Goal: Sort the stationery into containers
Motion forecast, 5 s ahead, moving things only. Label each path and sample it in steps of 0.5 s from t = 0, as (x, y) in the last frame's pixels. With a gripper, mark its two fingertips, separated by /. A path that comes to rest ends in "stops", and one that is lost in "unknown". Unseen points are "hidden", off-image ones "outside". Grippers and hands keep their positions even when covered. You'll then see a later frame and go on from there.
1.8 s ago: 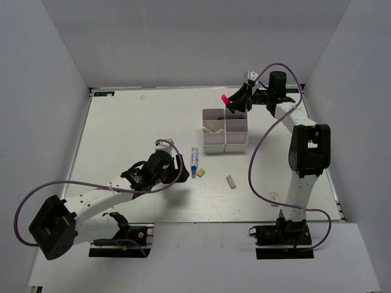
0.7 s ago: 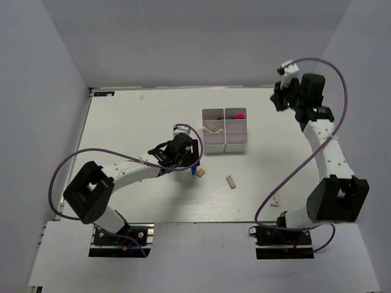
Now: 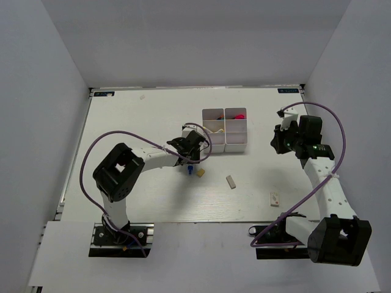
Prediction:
clear bottle with blue cap: (191, 160) (186, 158) (214, 129) (222, 119) (221, 122) (219, 127) (217, 135) (217, 139) stops
robot's left gripper: (184, 158)/(195, 158) (184, 156)/(191, 157) (215, 123)/(221, 126) (222, 114)/(228, 118) (221, 121)/(226, 125) (219, 125)/(224, 129) (211, 125)/(226, 136) (213, 111)/(230, 122) (189, 145)/(205, 150) (178, 169)/(193, 170) (180, 173)/(194, 174)
robot's right gripper: (272, 143)/(272, 143) (265, 148)/(270, 146) (261, 153)/(261, 153) (261, 157)/(261, 157) (261, 157)/(261, 157) (261, 158)/(261, 158) (262, 158)/(262, 158) (262, 164)/(266, 162) (273, 180)/(277, 174) (272, 194)/(285, 186) (269, 198)/(281, 195)

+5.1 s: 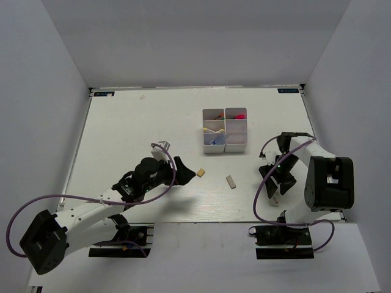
white eraser with red mark: (274, 199) (274, 199) (276, 200) (275, 200) (276, 199) (270, 170) (257, 134) (244, 121) hidden hidden hidden
robot's left gripper: (180, 172)/(195, 173) (179, 173)/(194, 174) (178, 174)/(193, 174) (178, 172)/(193, 173) (178, 171)/(194, 171) (178, 171)/(194, 171) (179, 173)/(195, 173) (181, 170)/(198, 171) (184, 167)/(201, 168) (186, 164)/(204, 167) (194, 164)/(208, 168)
robot's right gripper: (269, 197)/(281, 194) (268, 196)/(278, 192) (272, 202)/(281, 199) (269, 200)/(278, 197) (273, 199)/(279, 197) (269, 186)/(275, 183) (252, 129)/(258, 126) (237, 117)/(242, 115) (234, 121)/(239, 119) (233, 124)/(240, 121) (238, 129)/(241, 127)

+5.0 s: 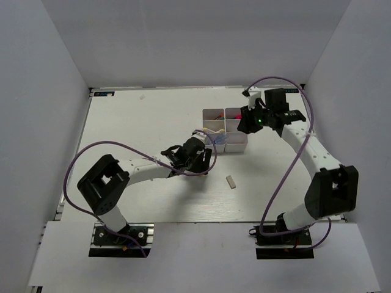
grey rectangular eraser: (231, 182) (231, 182) (231, 182) (231, 182) (231, 182) (231, 182) hidden hidden hidden hidden (229, 154)
robot's left gripper: (194, 164)/(208, 168) (198, 170)/(205, 173) (203, 167)/(207, 169) (235, 133)/(239, 134) (239, 136)/(243, 137) (234, 132)/(247, 136) (218, 124)/(234, 128) (166, 154)/(184, 153) (155, 167)/(173, 163) (152, 172)/(170, 168) (154, 177)/(172, 174)
robot's right gripper: (238, 129)/(241, 127) (242, 149)/(245, 146) (247, 153)/(256, 148) (262, 150)/(263, 150) (265, 153)/(265, 153) (254, 160)/(264, 157) (243, 170)/(250, 165) (231, 181)/(239, 174) (226, 184)/(235, 177) (230, 179)/(231, 179) (226, 157)/(227, 155)

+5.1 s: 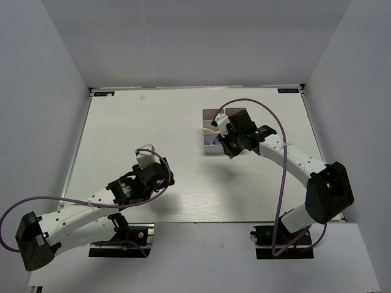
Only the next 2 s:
grey rectangular eraser: (229, 154) (234, 139) (233, 137) (231, 140) (231, 141)
robot's right gripper: (226, 152)/(228, 150) (236, 133)/(237, 131) (236, 135)/(239, 132) (235, 138)/(241, 132) (236, 134)/(244, 126)

